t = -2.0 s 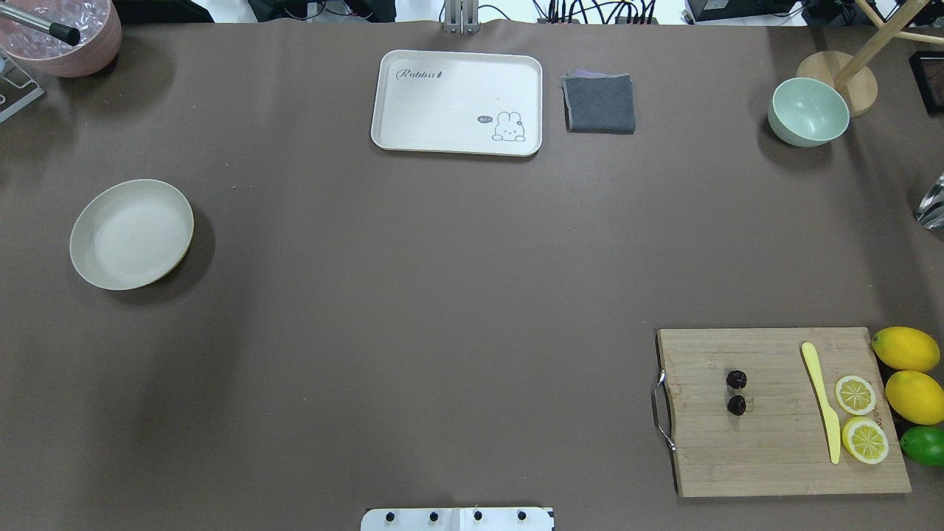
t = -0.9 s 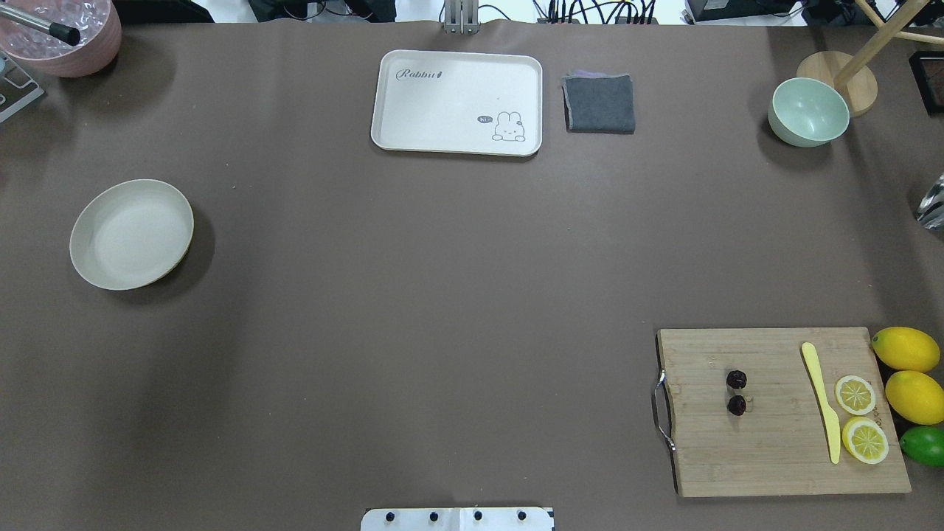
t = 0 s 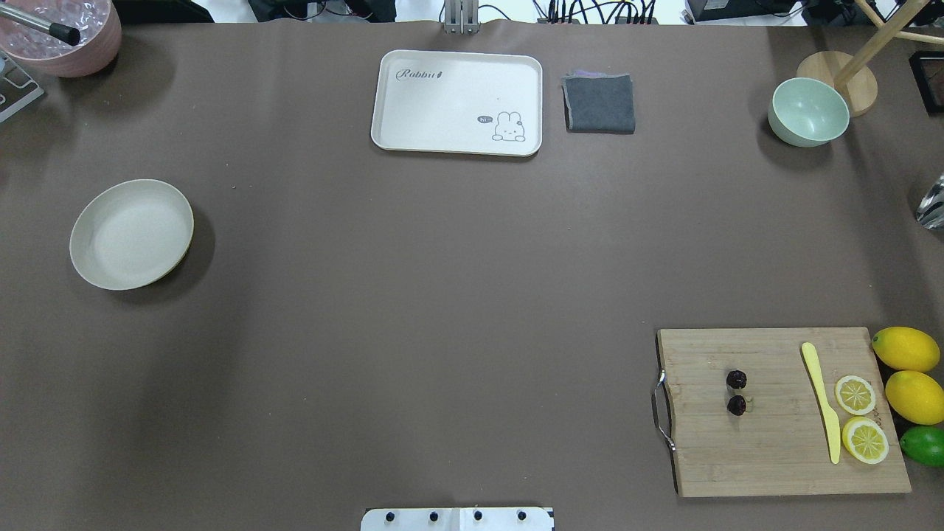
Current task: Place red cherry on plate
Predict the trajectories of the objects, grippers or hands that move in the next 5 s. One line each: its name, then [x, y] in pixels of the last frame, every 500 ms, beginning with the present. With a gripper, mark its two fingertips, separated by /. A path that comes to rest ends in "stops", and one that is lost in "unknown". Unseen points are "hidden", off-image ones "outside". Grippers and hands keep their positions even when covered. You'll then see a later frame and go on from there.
robot's left gripper: outside outside outside outside outside outside outside/[4, 188] [37, 209]/[83, 211] [69, 229]/[112, 233] [66, 238]/[108, 242] [82, 242]/[94, 243]

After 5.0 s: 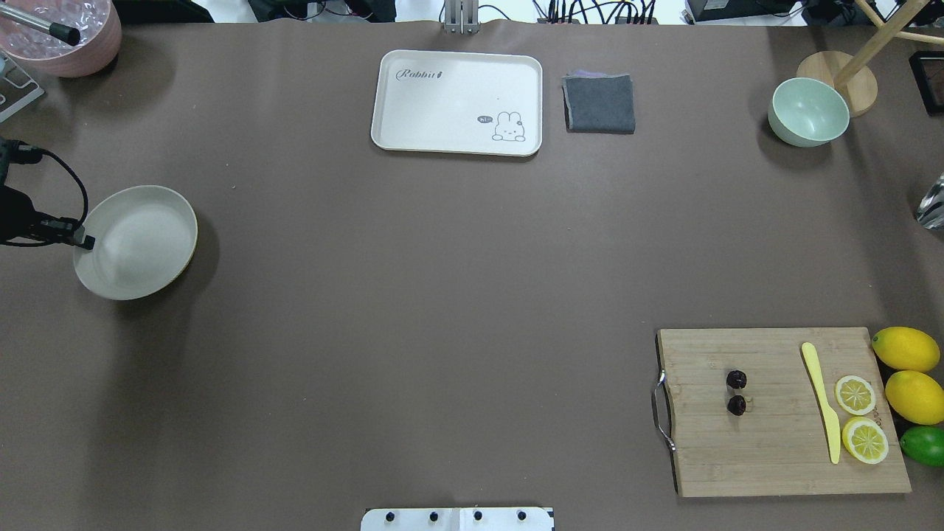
round cream plate: [136, 242] [116, 217] [156, 142] [324, 156] [443, 233] [459, 274] [462, 281] stops
robot's left gripper: [82, 242]/[94, 243] [62, 216]/[64, 216] [102, 148]/[104, 148] [275, 171]/[277, 170] [380, 251]/[383, 249] [405, 296]/[407, 295] [392, 292]/[413, 282] [343, 248]/[391, 230] [259, 152]/[312, 145] [190, 103]/[246, 99] [176, 103]/[232, 105]
robot's right gripper: outside outside outside outside outside outside outside [778, 209]/[836, 219] [722, 284]/[780, 294] [717, 353]/[777, 359] [722, 387]/[780, 390]

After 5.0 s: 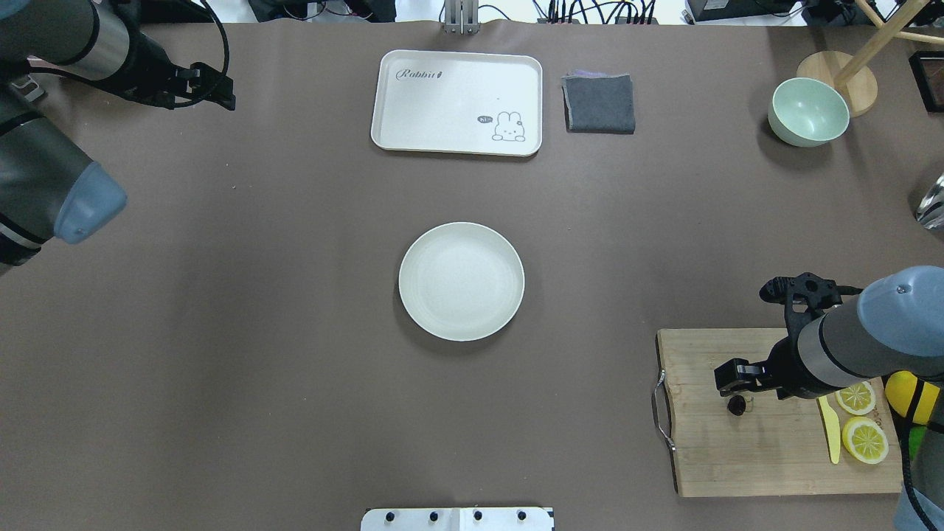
pair of dark red cherries: [736, 392] [736, 392] [733, 388] [714, 354] [626, 294] [541, 261] [502, 275] [463, 289] stops
robot's left gripper: [176, 103]/[232, 105] [174, 100]/[230, 103] [161, 90]/[218, 91] [132, 86]/[191, 86] [37, 75]/[98, 89] outside outside outside outside outside outside
robot's right gripper: [722, 387]/[780, 390] [728, 401]/[766, 402] [743, 402]/[745, 402] [733, 369]/[735, 369] [635, 300]/[637, 300] [525, 251]/[526, 251] [473, 280]/[474, 279] [461, 293]/[465, 293] [453, 260]/[498, 261] [592, 197]/[650, 197] [852, 166]/[911, 162]

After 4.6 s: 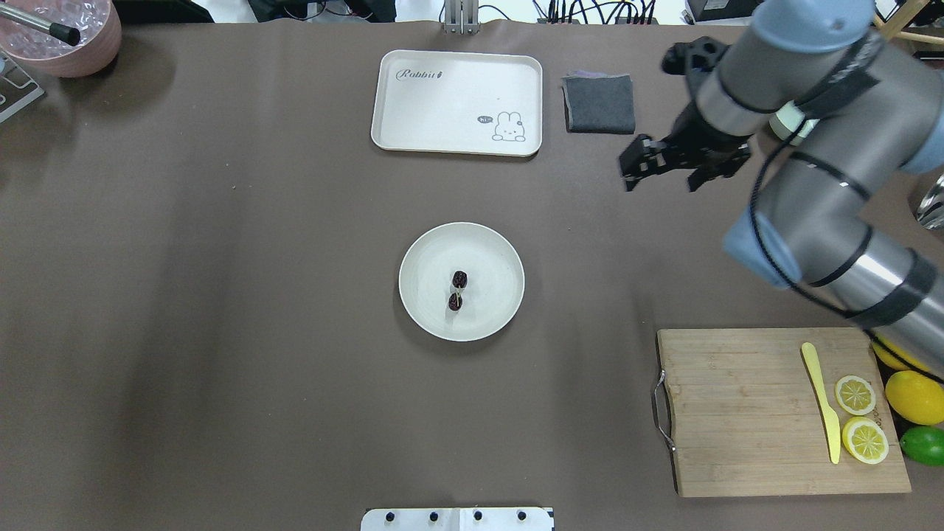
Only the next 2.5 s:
robot's right gripper: [625, 188]/[683, 188] [888, 168]/outside outside outside outside outside

